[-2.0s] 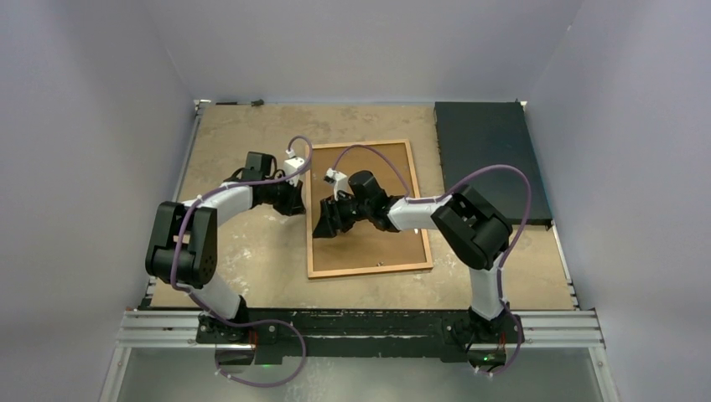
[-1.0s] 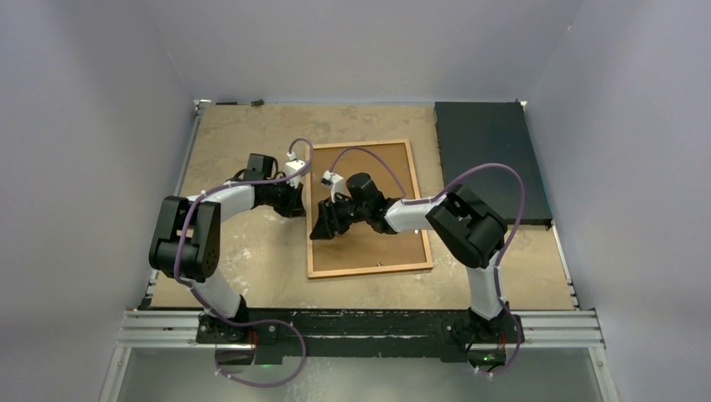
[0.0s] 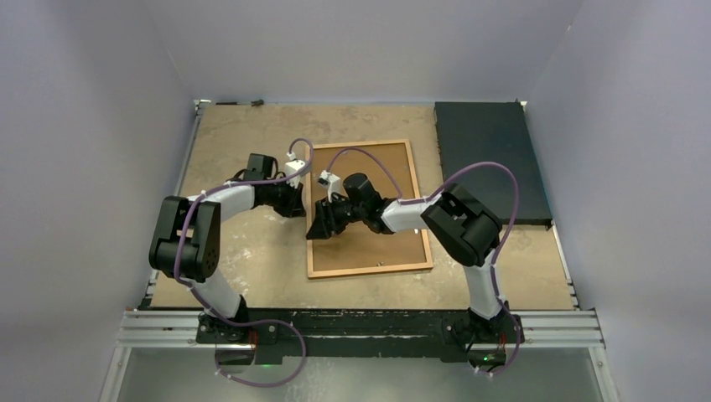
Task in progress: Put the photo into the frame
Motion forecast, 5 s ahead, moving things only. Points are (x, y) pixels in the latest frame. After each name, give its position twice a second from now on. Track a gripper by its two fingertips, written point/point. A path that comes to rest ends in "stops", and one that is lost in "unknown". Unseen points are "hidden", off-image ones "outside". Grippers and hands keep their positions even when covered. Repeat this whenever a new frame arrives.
robot's left gripper: (306, 213)/(306, 213) (305, 213)/(306, 213) (296, 178)/(307, 183) (305, 183)/(309, 184) stops
robot's right gripper: (306, 237)/(314, 232) (305, 240)/(313, 234) (317, 188)/(328, 181) (311, 176)/(323, 172) (307, 174)/(319, 169) (308, 180)/(318, 173) (308, 179)/(318, 171) (307, 182)/(315, 174) (307, 185)/(313, 178) (309, 188)/(315, 181) (310, 174)/(317, 163)

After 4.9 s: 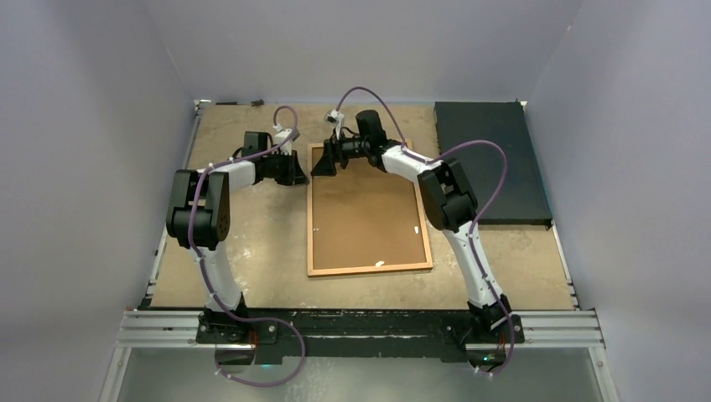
wooden picture frame: (364, 208) (364, 208) (364, 208) (364, 208) (364, 208) (364, 208) (364, 208) (363, 207) (359, 204) (351, 207) (350, 208)
robot's left gripper: (308, 181)/(308, 181) (308, 181)/(308, 181) (308, 181)/(308, 181) (308, 181)/(308, 181) (308, 181)/(308, 181) (304, 182)/(305, 182) (292, 189)/(294, 190) (299, 206)/(300, 208) (303, 210)/(304, 212) (297, 231)/(299, 237) (279, 164)/(284, 171)
robot's right gripper: (311, 174)/(318, 164) (310, 180)/(316, 169) (307, 185)/(312, 173) (308, 188)/(312, 176) (308, 188)/(311, 177) (305, 184)/(315, 171) (374, 131)/(399, 134) (390, 150)/(416, 157) (383, 149)/(408, 156) (335, 139)/(358, 140) (357, 148)/(384, 150)

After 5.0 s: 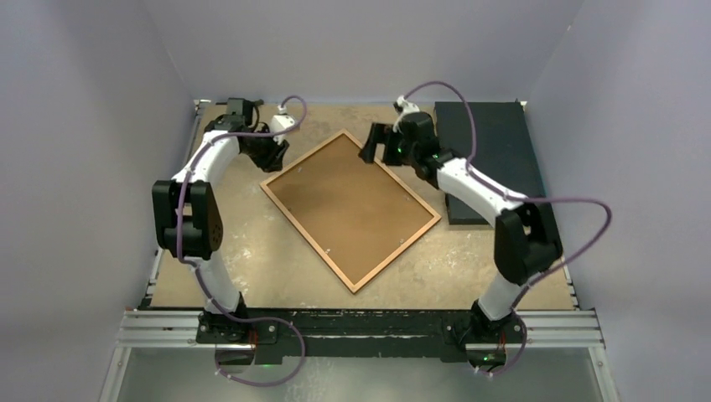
robot's left gripper: (277, 162)/(283, 169) (276, 153)/(282, 156) (277, 161)/(282, 163) (268, 188)/(271, 191) (272, 215)/(275, 218) (268, 207)/(273, 209) (279, 209)/(282, 210) stops
robot's right gripper: (360, 154)/(386, 156) (389, 245)/(414, 250) (389, 235)/(412, 243) (390, 217)/(416, 223) (399, 198)/(426, 202) (321, 200)/(343, 195) (292, 215)/(309, 207) (283, 221)/(300, 212) (278, 222)/(294, 214) stops

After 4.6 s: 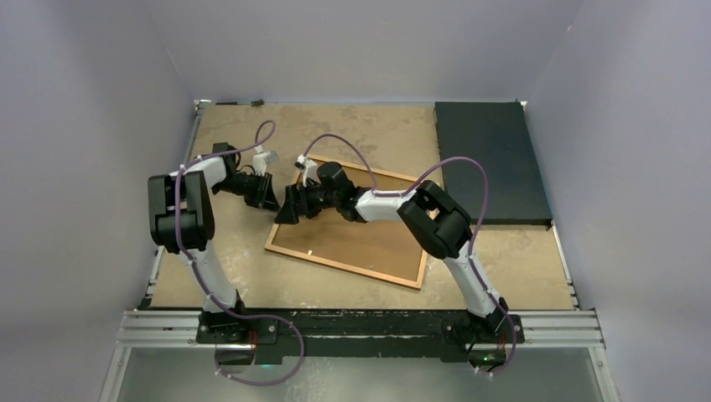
wooden picture frame: (357, 219) (357, 219) (357, 219) (357, 219) (357, 219) (357, 219) (357, 219) (353, 211) (342, 195) (334, 195) (335, 196)
robot's left gripper: (280, 210)/(282, 210) (280, 210)/(282, 210) (280, 210)/(282, 210) (280, 210)/(282, 210) (280, 210)/(281, 210) (272, 207)/(275, 208) (272, 215)/(274, 216) (271, 220)/(273, 222) (278, 236)/(280, 239) (273, 178)/(276, 182) (258, 157)/(262, 158)
robot's right gripper: (275, 221)/(291, 214) (273, 220)/(289, 213) (273, 218)/(289, 212) (269, 218)/(286, 212) (267, 220)/(286, 213) (343, 172)/(369, 172) (409, 216)/(437, 223) (399, 209)/(427, 216) (372, 148)/(397, 154) (369, 132)/(396, 137) (371, 204)/(396, 209)

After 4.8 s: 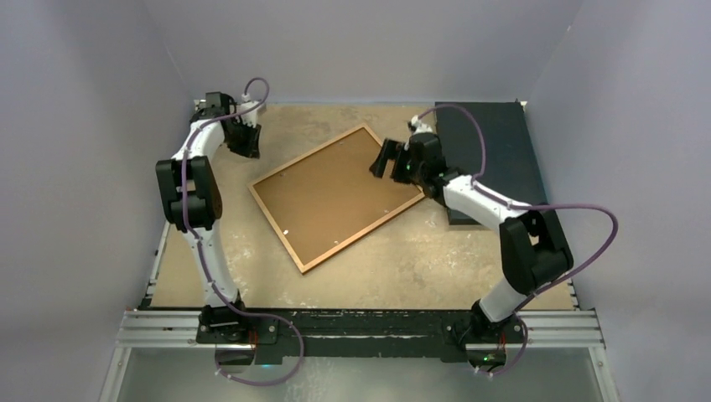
wooden picture frame: (334, 195) (335, 196) (353, 214) (361, 221) stops
robot's left gripper: (256, 154)/(260, 155) (264, 170)/(267, 171) (282, 206)/(284, 208) (280, 222)/(283, 224) (284, 222)/(287, 224) (287, 229)/(289, 230) (288, 230)/(290, 231) (288, 230)/(290, 231) (288, 230)/(290, 231) (285, 220)/(287, 222) (299, 197)/(303, 200)
robot's right gripper: (371, 167)/(397, 173) (370, 215)/(394, 220) (370, 208)/(395, 213) (337, 209)/(361, 210) (299, 227)/(321, 222) (291, 235)/(313, 228) (283, 234)/(304, 227) (282, 234)/(303, 227) (279, 233)/(300, 226) (296, 214)/(318, 206) (378, 215)/(404, 217)

